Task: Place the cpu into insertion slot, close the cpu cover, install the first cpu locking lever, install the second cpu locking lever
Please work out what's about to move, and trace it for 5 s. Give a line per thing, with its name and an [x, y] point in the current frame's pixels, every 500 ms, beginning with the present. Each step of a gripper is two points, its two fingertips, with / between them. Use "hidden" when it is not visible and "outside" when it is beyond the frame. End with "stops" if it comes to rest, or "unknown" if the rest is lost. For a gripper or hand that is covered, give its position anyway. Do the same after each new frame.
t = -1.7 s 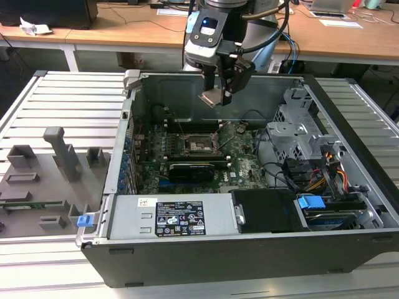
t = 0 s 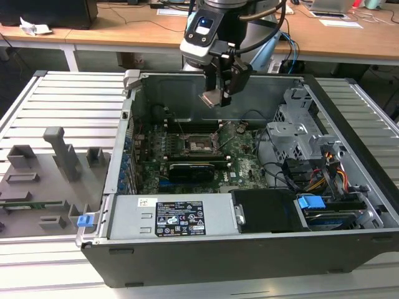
square silver CPU: [214, 98] [214, 98] [214, 99] [214, 99] [215, 99] [215, 100] [215, 100] [215, 101] [215, 102] [215, 104] [215, 107]
gripper: [224, 105]/[212, 93] [224, 106]/[212, 93] [223, 106]/[213, 94] [223, 107]/[213, 94] [223, 108]/[214, 95] [222, 109]/[215, 95] [221, 109]/[215, 96] [221, 110]/[216, 96] [220, 111]/[217, 97] [219, 113]/[216, 99] [219, 116]/[216, 102]

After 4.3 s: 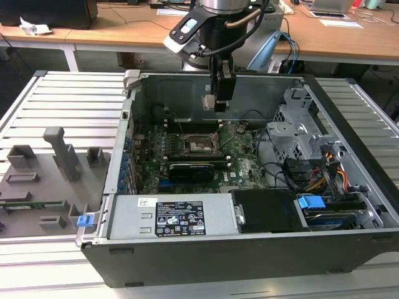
square silver CPU: [215, 103] [215, 106] [214, 108] [214, 110] [214, 112] [213, 113] [212, 114] [211, 115] stops
gripper: [220, 112]/[216, 98] [219, 115]/[216, 101] [218, 118]/[215, 105] [218, 121]/[215, 107] [218, 122]/[215, 108] [217, 122]/[214, 109] [217, 123]/[213, 109] [216, 124]/[213, 110] stops

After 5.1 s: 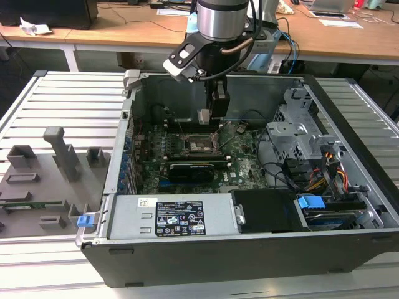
square silver CPU: [210, 117] [209, 119] [209, 120] [209, 121] [209, 123] [208, 126] [208, 129] [206, 132] [205, 134] [203, 135] [201, 136]
gripper: [214, 126]/[211, 112] [214, 127]/[211, 113] [214, 129]/[211, 115] [213, 130]/[211, 116] [213, 133]/[210, 119] [213, 136]/[209, 122] [212, 139]/[209, 125] [211, 141]/[208, 128] [209, 143]/[207, 130] [207, 144]/[204, 131] [205, 146]/[202, 133]

